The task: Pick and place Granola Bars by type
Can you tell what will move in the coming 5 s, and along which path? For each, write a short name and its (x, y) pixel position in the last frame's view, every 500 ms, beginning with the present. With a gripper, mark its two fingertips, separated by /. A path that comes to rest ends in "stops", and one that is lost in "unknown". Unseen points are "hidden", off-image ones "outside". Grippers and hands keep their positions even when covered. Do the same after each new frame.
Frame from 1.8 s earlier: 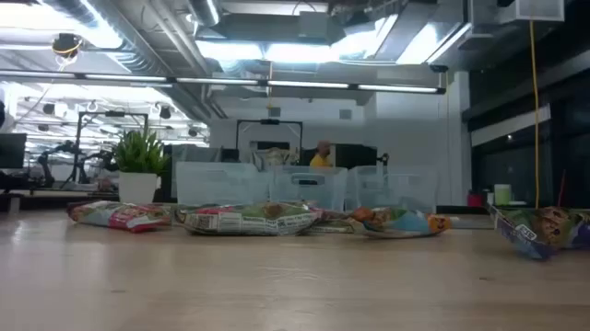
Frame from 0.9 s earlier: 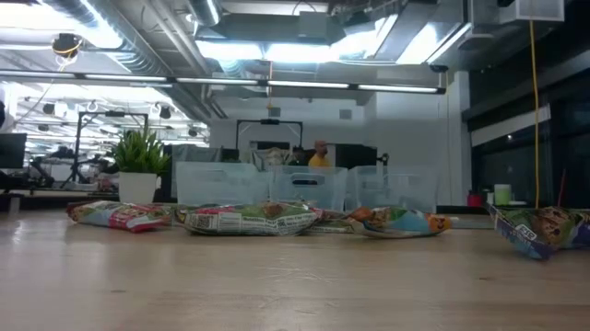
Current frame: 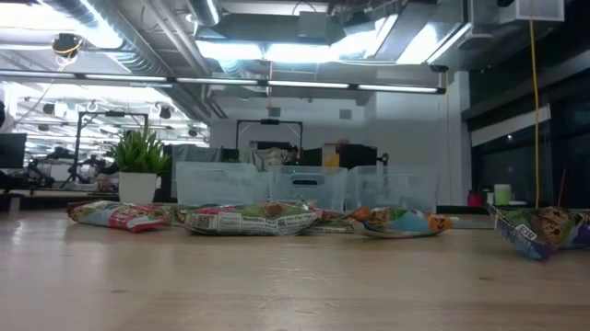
robot's right gripper: outside outside outside outside outside outside outside outside (550, 29)/(535, 62) outside/(587, 155) outside/(562, 206)

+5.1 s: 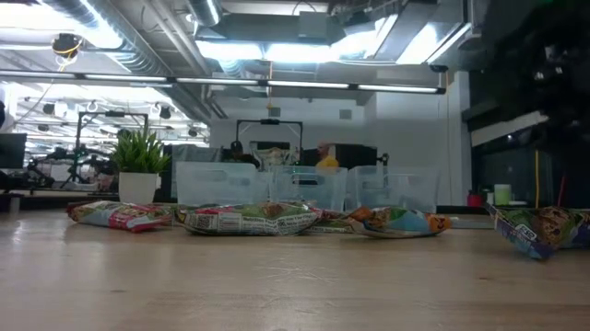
purple granola bar: hidden hidden hidden hidden hidden (426, 14) (394, 76) (380, 115) (386, 151) (384, 154) (389, 203)
robot's right gripper: outside/(567, 215) outside/(574, 250) outside/(571, 249) (551, 218)/(546, 218) (409, 65)/(409, 69) (415, 26)/(416, 29) (390, 94)/(392, 95) (373, 126)/(375, 127) (380, 159)/(383, 160) (377, 161)/(380, 161) (380, 158)/(389, 161)

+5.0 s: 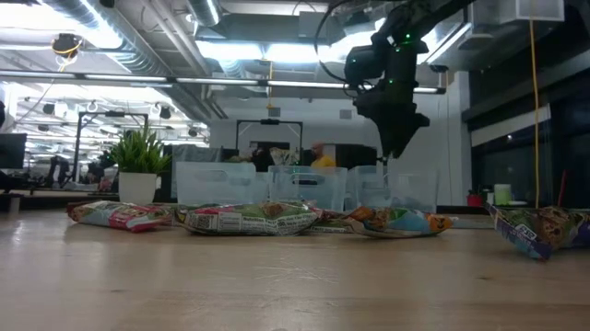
purple granola bar: (544, 231) (544, 231) (544, 231) (544, 231) (544, 231) (544, 231) (544, 231) (542, 231) (527, 228) (524, 206) (442, 17)
robot's right gripper: (380, 158)/(389, 161) (403, 46)/(408, 59) outside outside outside/(497, 21) (531, 129)/(475, 134) (570, 219)/(499, 213) (556, 264)/(494, 246) (515, 255)/(484, 245) (511, 228)/(506, 227) (429, 45)/(428, 47)

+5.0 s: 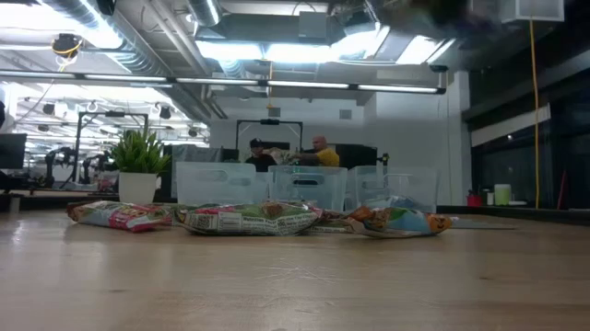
purple granola bar: (442, 17) (419, 17) (396, 17) (392, 55) (394, 101) (394, 135) (395, 162) (397, 201) stops
robot's right gripper: (429, 45)/(428, 47) outside (373, 15)/(374, 18) (354, 86)/(356, 88) (391, 111)/(392, 112) (380, 147)/(382, 149) (383, 155)/(387, 157) (377, 129)/(385, 136) (389, 1)/(392, 17) outside outside

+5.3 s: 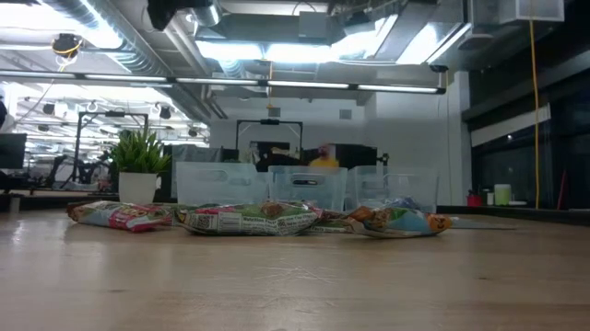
pink granola bar: (119, 216) (119, 216) (119, 216) (119, 216) (119, 216) (118, 216) (114, 214) (149, 156) (192, 89) (221, 42) (234, 64)
robot's left gripper: (212, 12)/outside (166, 78)/(162, 56) (105, 144)/(96, 127) (93, 188)/(71, 178) (119, 210)/(92, 210) (113, 230)/(86, 232) (101, 231)/(94, 232) (117, 192)/(114, 190) (241, 37)/(242, 33) (245, 18)/(247, 16) (238, 68)/(240, 66)

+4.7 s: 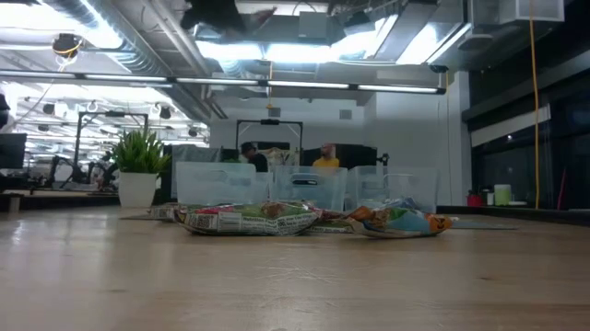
pink granola bar: (232, 23) (235, 92) (238, 141) (224, 197) stops
robot's left gripper: (240, 40)/(242, 38) (231, 99)/(233, 98) (229, 144)/(230, 144) (219, 150)/(224, 150) (251, 70)/(257, 58) (242, 2)/outside (244, 91)/(246, 78) (227, 170)/(230, 169) (212, 205)/(215, 208) (220, 230)/(222, 236) (218, 241)/(220, 245)

